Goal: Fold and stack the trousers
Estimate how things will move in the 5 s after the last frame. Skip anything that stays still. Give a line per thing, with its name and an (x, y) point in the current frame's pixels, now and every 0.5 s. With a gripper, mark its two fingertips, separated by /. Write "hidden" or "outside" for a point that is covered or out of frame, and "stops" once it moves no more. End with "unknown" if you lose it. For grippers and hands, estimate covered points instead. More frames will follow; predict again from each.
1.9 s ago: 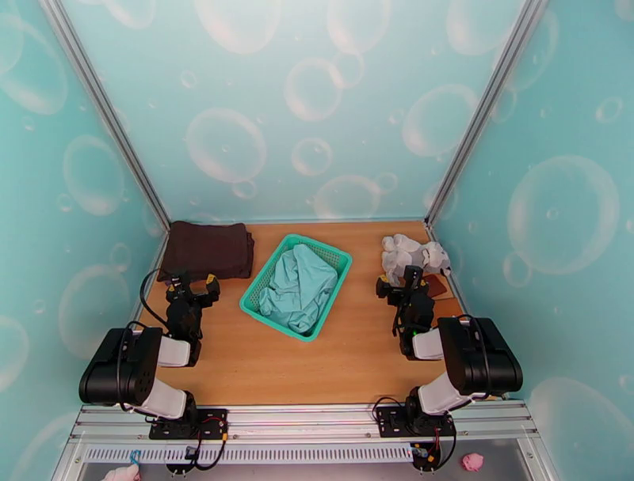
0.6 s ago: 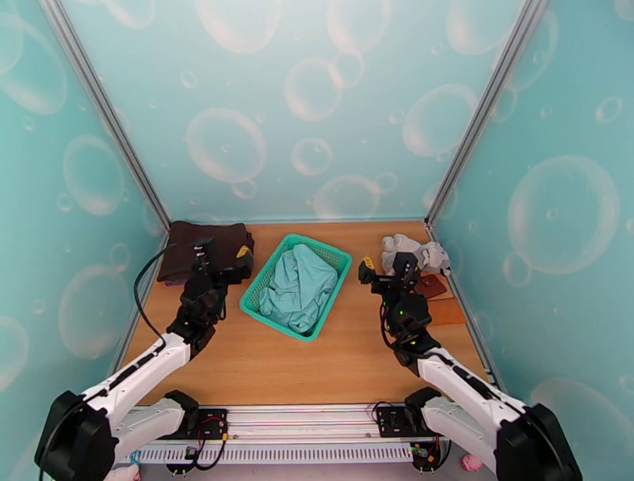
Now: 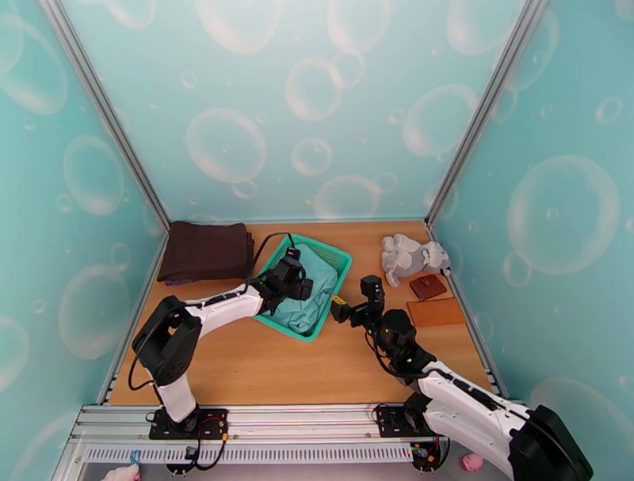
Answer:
teal trousers: (298, 288) (300, 289) (259, 279) (217, 268) (178, 261) (172, 282) (167, 286) (166, 286) (169, 286) (191, 288) (238, 294)
green plastic basket: (296, 286) (297, 285) (298, 285) (299, 286) (300, 286) (300, 286) (300, 280) (312, 260) (326, 242) (330, 237) (325, 235)
left gripper: (282, 281)/(310, 284) (299, 285)/(311, 287) (255, 268)/(264, 269) (210, 251)/(218, 251) (167, 240)/(173, 239) (156, 271)/(161, 270) (151, 276)/(156, 276) (150, 277)/(155, 277) (153, 276)/(158, 276) (176, 278)/(181, 278) (226, 283)/(231, 284)
right gripper: (335, 296)/(374, 296) (335, 296)/(374, 297) (316, 312)/(349, 301) (298, 328)/(323, 304) (280, 343)/(298, 309) (283, 342)/(293, 318) (281, 327)/(287, 315) (274, 292)/(279, 285) (273, 258)/(277, 253) (287, 246)/(296, 243) (311, 241)/(332, 240)

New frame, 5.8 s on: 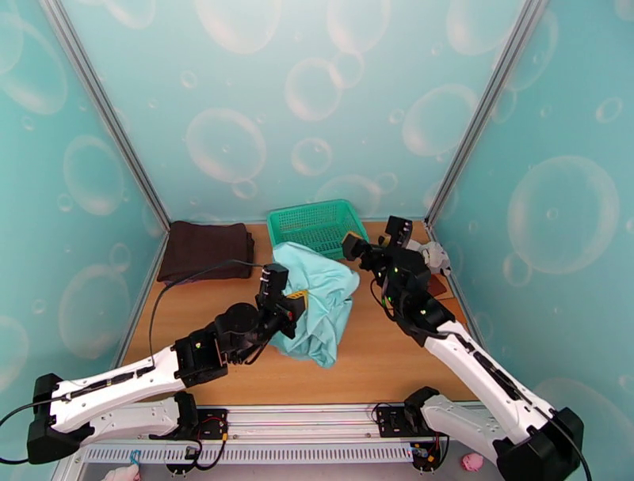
teal trousers: (312, 302) (312, 332) (312, 332) (304, 332) (294, 332) (284, 333) (276, 336) (268, 339) (266, 339) (273, 334) (288, 329)
left gripper: (303, 290)/(308, 293) (220, 295)/(266, 287) (266, 341)/(301, 347) (249, 329)/(274, 334) (225, 312)/(240, 315) (201, 295)/(206, 295) (183, 289)/(188, 289) (167, 283)/(172, 283) (163, 275)/(168, 275) (178, 277)/(183, 278) (209, 293)/(214, 294)
right gripper: (349, 233)/(387, 237) (354, 266)/(390, 269) (355, 302)/(389, 303) (346, 317)/(378, 313) (335, 330)/(365, 323) (325, 344)/(353, 333) (310, 363)/(341, 349) (300, 376)/(334, 360) (324, 341)/(349, 335) (325, 320)/(338, 317) (334, 295)/(343, 294)

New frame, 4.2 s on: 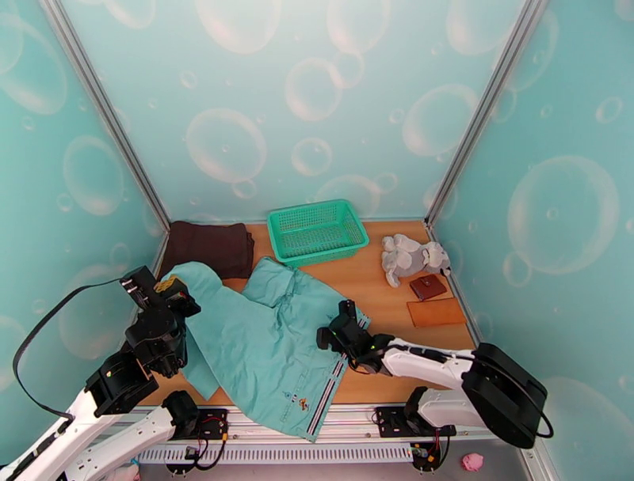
teal trousers: (266, 339) (278, 330) (297, 328) (303, 327) (310, 328) (307, 330) stops
left gripper: (171, 276)/(176, 276) (183, 278)/(188, 279) (231, 306)/(237, 307) (279, 330)/(285, 332) (284, 334)/(291, 336) (252, 351)/(263, 353) (240, 357)/(251, 358) (239, 359)/(251, 360) (239, 360)/(251, 361) (239, 358)/(247, 360) (226, 338)/(232, 341)
right gripper: (321, 335)/(339, 331) (328, 306)/(337, 305) (340, 285)/(348, 284) (320, 346)/(332, 344) (335, 335)/(344, 333) (334, 325)/(346, 323) (328, 337)/(346, 336) (327, 343)/(346, 343) stops

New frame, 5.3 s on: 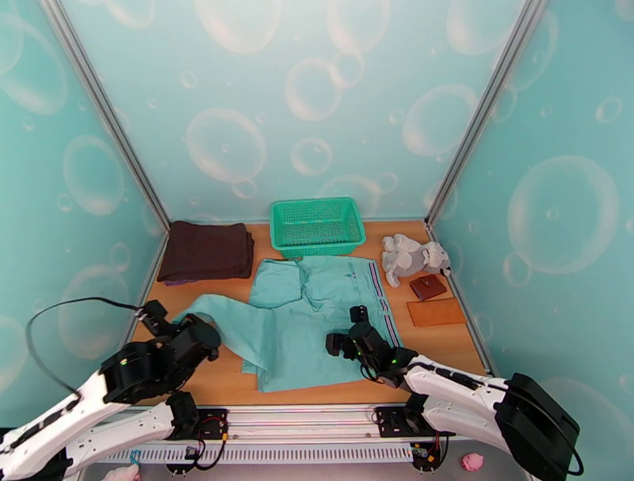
teal trousers: (301, 325) (286, 332) (277, 337) (280, 338) (278, 338) (278, 338) (278, 338) (278, 338) (280, 338) (285, 338) (294, 335)
left gripper: (203, 316)/(209, 319) (134, 318)/(139, 319) (87, 317)/(94, 315) (115, 311)/(138, 307) (186, 306)/(229, 306) (232, 288)/(273, 296) (247, 299)/(283, 307) (256, 320)/(285, 327) (261, 321)/(289, 328) (269, 324)/(289, 330) (270, 320)/(279, 326)
right gripper: (330, 339)/(349, 341) (332, 335)/(350, 339) (334, 332)/(352, 337) (334, 332)/(352, 338) (331, 334)/(350, 339) (356, 312)/(375, 320) (367, 318)/(383, 326) (367, 339)/(380, 345) (372, 351)/(382, 356) (388, 342)/(394, 346) (384, 331)/(392, 335)

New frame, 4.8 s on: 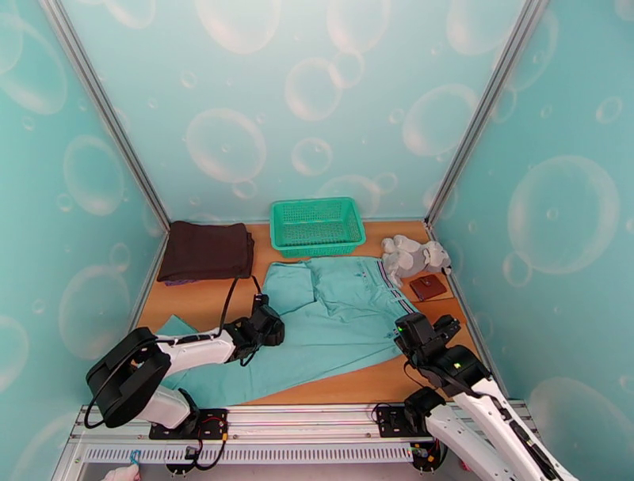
left gripper: (271, 326)/(280, 332) (267, 309)/(276, 315) (256, 303)/(266, 310) (232, 316)/(242, 324) (226, 316)/(238, 323) (224, 317)/(236, 324) (221, 317)/(233, 324) (219, 318)/(230, 324) (222, 318)/(234, 324) (223, 317)/(234, 322) (222, 319)/(229, 323)
right gripper: (398, 338)/(404, 342) (354, 316)/(366, 321) (321, 305)/(337, 310) (302, 315)/(318, 316) (297, 316)/(314, 316) (297, 315)/(314, 315) stops

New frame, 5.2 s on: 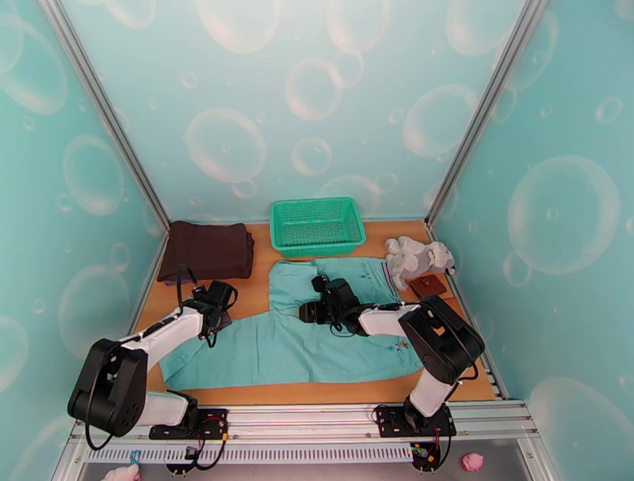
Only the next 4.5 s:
teal trousers: (299, 332) (294, 333) (289, 335) (284, 337) (284, 337) (284, 336) (283, 335) (279, 333) (275, 331) (271, 330)
left gripper: (221, 320)/(227, 324) (227, 315)/(235, 319) (232, 310)/(243, 315) (241, 305)/(253, 309) (260, 293)/(271, 298) (269, 285)/(277, 290) (263, 284)/(267, 288) (228, 271)/(232, 274) (204, 263)/(208, 266) (199, 257)/(203, 260)
right gripper: (302, 313)/(319, 313) (305, 315)/(323, 315) (309, 317)/(327, 318) (315, 315)/(334, 317) (335, 299)/(352, 303) (347, 289)/(364, 295) stops

